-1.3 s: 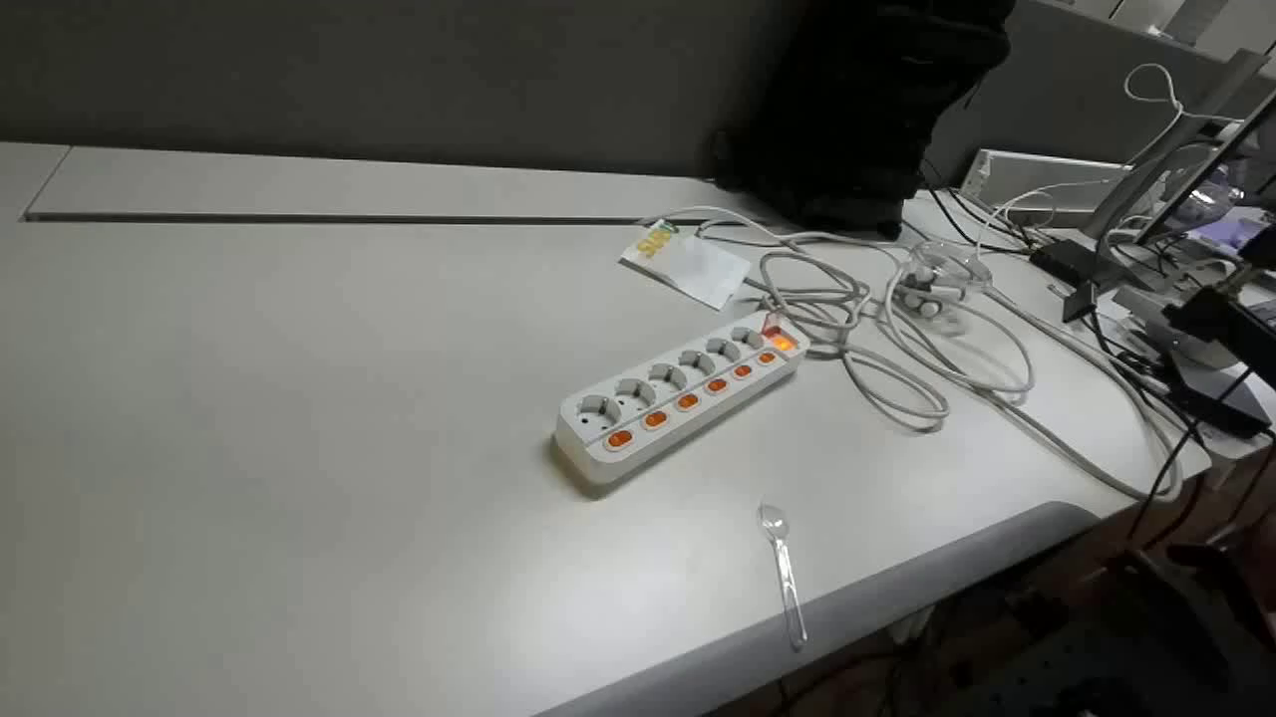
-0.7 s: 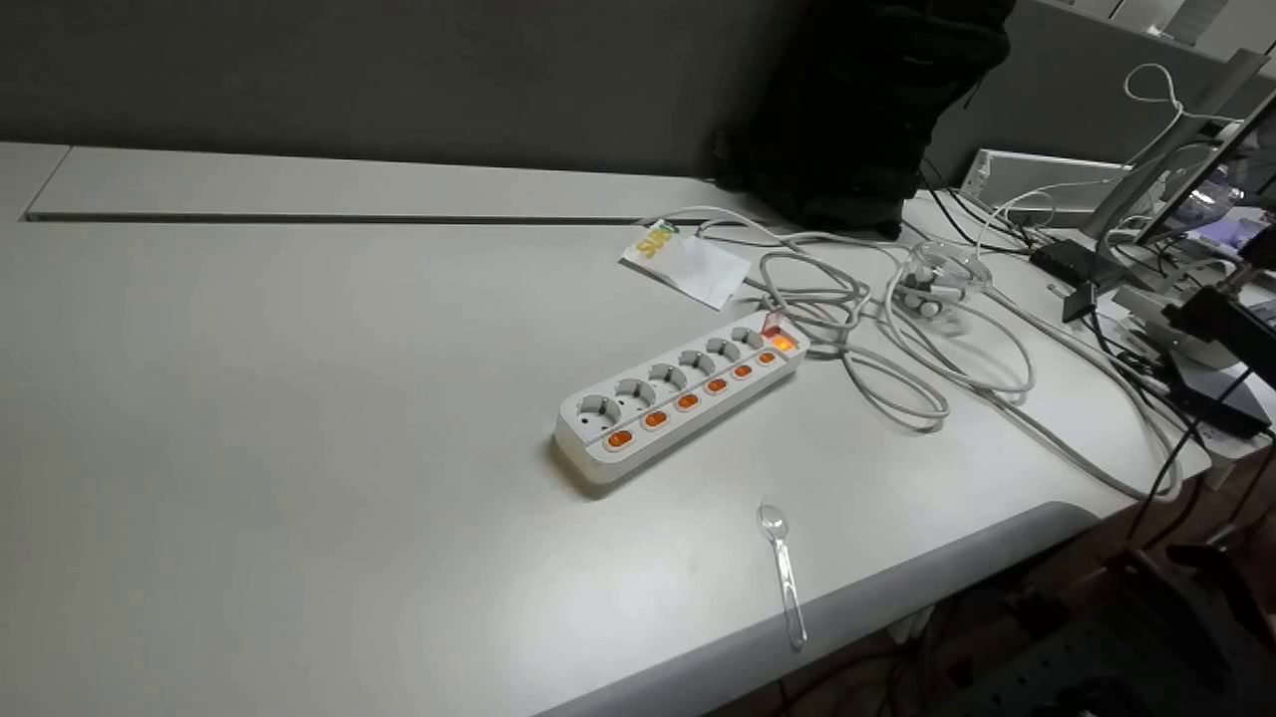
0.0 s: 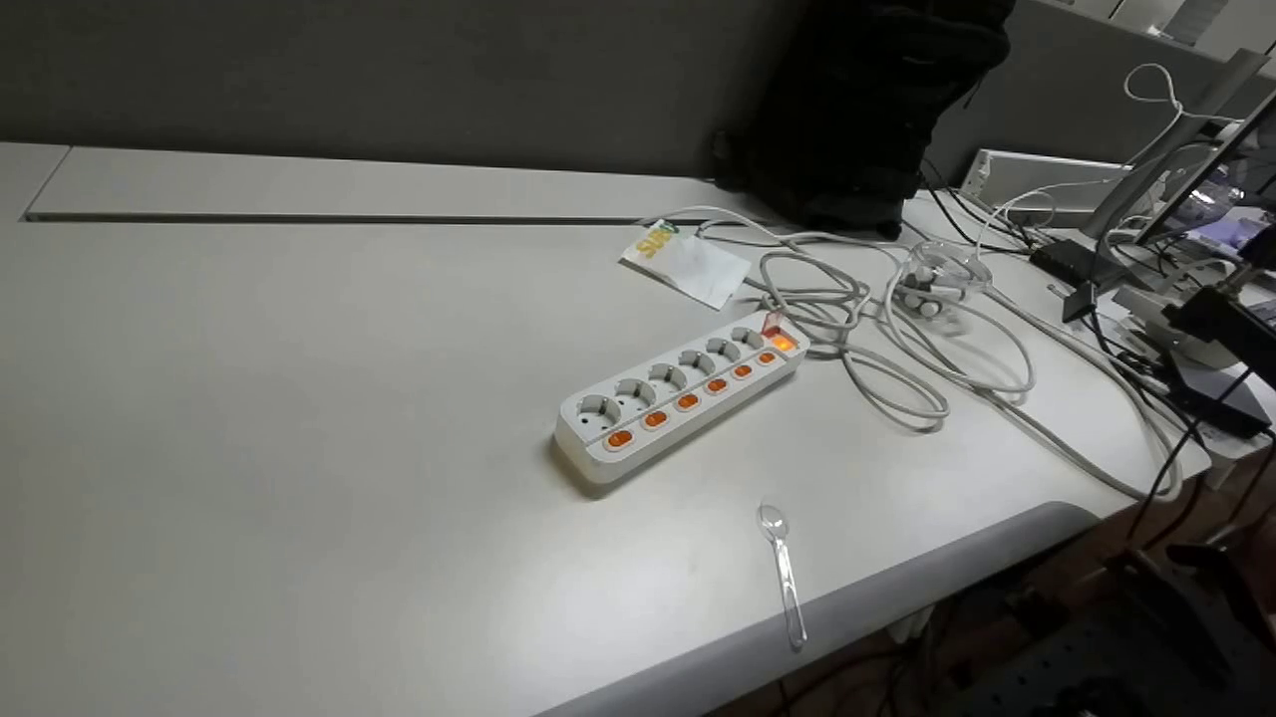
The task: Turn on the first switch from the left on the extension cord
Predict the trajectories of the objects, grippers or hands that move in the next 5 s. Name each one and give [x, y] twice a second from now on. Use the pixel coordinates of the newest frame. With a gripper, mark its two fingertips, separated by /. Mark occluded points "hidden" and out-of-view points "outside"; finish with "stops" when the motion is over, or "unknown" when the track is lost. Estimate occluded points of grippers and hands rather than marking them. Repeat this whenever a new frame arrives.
gripper: outside [1212, 40]/outside [1022, 200]/[966, 194] [882, 276]/[867, 280] [790, 292]/[789, 293] [785, 298]/[785, 298] [733, 356]/[733, 356] [690, 388]/[690, 388] [637, 412]/[637, 412] [624, 423]/[623, 423] [627, 438]/[626, 439]

